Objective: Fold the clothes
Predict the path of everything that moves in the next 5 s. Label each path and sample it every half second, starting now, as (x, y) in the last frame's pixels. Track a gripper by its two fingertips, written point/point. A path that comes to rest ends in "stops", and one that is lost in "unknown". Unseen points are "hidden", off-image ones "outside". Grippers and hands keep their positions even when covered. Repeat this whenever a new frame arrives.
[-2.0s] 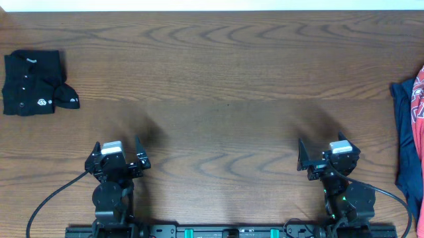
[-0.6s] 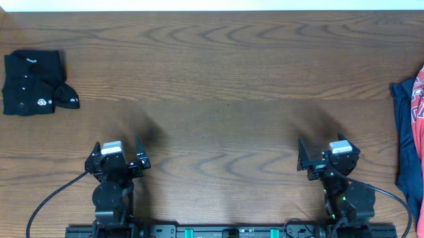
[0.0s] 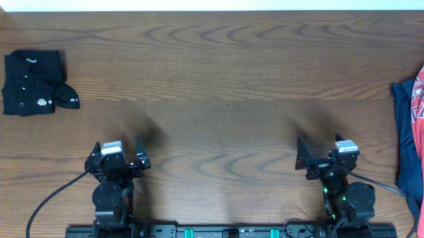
robot's left gripper: (100, 144)/(135, 137) (109, 137)/(144, 135) (115, 126)/(151, 126) (138, 110)/(170, 114) (141, 113)/(172, 116) (146, 117)/(175, 118) (165, 121)/(191, 125) (180, 126)/(207, 133) (197, 134)/(221, 144) stops
robot's right gripper: (299, 138)/(333, 135) (283, 149)/(310, 145) (285, 118)/(317, 118) (275, 130)/(306, 130) (276, 127)/(307, 127) (308, 120)/(342, 127) (360, 106)/(398, 124) (411, 125)/outside (395, 100)/(419, 122) (344, 86)/(367, 86) (323, 92)/(345, 79)

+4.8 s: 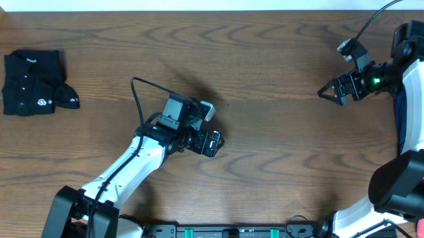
robot's right gripper: (319, 93)/(340, 80) (340, 90)/(373, 87) (348, 82)/(383, 85) (395, 92)/(422, 101) (395, 126)/(422, 143) (408, 121)/outside (413, 115)/outside outside outside (411, 140)/outside outside

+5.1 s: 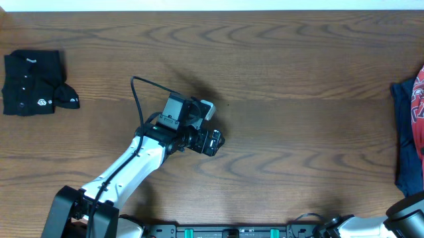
red printed t-shirt: (419, 126) (419, 124) (418, 123) (418, 122) (418, 122) (418, 122) (417, 129) (394, 131) (373, 130) (361, 112) (317, 98)
robot's right gripper: outside (420, 161)/outside outside outside outside outside (423, 145)/(423, 145) (388, 88)/(388, 88) (343, 83)/(343, 83) (357, 60)/(357, 60) (383, 48)/(383, 48)

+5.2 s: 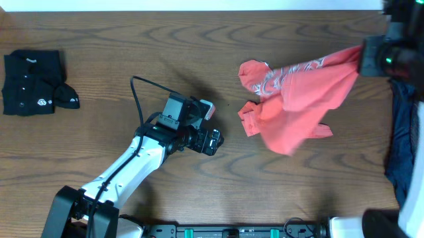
red printed t-shirt: (297, 97) (281, 101) (237, 105) (224, 101) (251, 98) (292, 96) (332, 93) (315, 94) (300, 99) stops
robot's left gripper: (198, 130)/(223, 141) (172, 122)/(199, 125) (146, 117)/(174, 115) (145, 117)/(173, 115) (146, 117)/(173, 115) (145, 117)/(173, 115) (145, 116)/(173, 114) (145, 116)/(173, 114) (164, 117)/(191, 119) (202, 127)/(227, 129) (218, 129)/(244, 131)
robot's right gripper: (362, 51)/(362, 51) (267, 50)/(267, 50) (201, 59)/(201, 59) (260, 39)/(260, 39) (293, 36)/(293, 36) (421, 44)/(421, 44) (381, 29)/(381, 29) (251, 44)/(287, 39) (289, 43)/(329, 44) (288, 56)/(329, 55) (285, 58)/(327, 55)

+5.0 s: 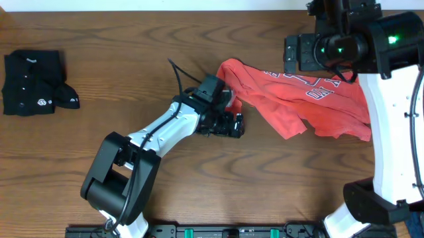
red printed t-shirt: (299, 99) (299, 99) (299, 99) (299, 99) (299, 99) (299, 99) (299, 99) (299, 99) (299, 98) (293, 98) (275, 100)
robot's left gripper: (215, 130)/(242, 133) (212, 114)/(239, 121) (216, 116)/(243, 125) (213, 117)/(240, 127) (226, 102)/(253, 116) (222, 111)/(248, 124) (230, 114)/(242, 120) (228, 114)/(229, 114) (223, 84)/(223, 84) (184, 69)/(185, 69) (149, 52)/(150, 52)
robot's right gripper: (285, 58)/(328, 55) (285, 62)/(327, 58) (288, 65)/(331, 60) (288, 65)/(331, 59) (288, 67)/(331, 60) (289, 72)/(332, 65) (289, 73)/(330, 66) (296, 72)/(322, 68) (300, 69)/(318, 66) (302, 70)/(314, 69) (288, 88)/(312, 85)

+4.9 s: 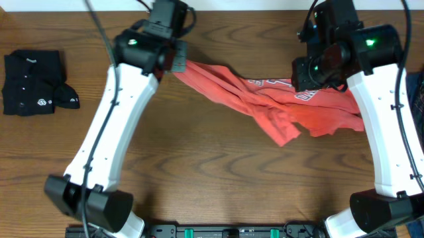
red printed t-shirt: (281, 100) (249, 99) (249, 99) (249, 99) (248, 99) (244, 97) (245, 92) (249, 85) (254, 78) (258, 74) (245, 101)
robot's left gripper: (158, 54)/(159, 54) (136, 53)/(137, 53) (136, 53)/(137, 53) (136, 53)/(137, 53) (136, 53)/(137, 53) (136, 53)/(137, 53) (136, 53)/(137, 53) (136, 53)/(137, 53) (123, 28)/(124, 28) (81, 39)/(82, 39) (44, 69)/(46, 69)
robot's right gripper: (292, 83)/(311, 80) (279, 112)/(307, 110) (273, 143)/(294, 144) (268, 126)/(288, 126) (274, 132)/(296, 133) (275, 122)/(290, 124) (282, 122)/(282, 122) (308, 69)/(308, 69) (368, 40)/(368, 40) outside outside

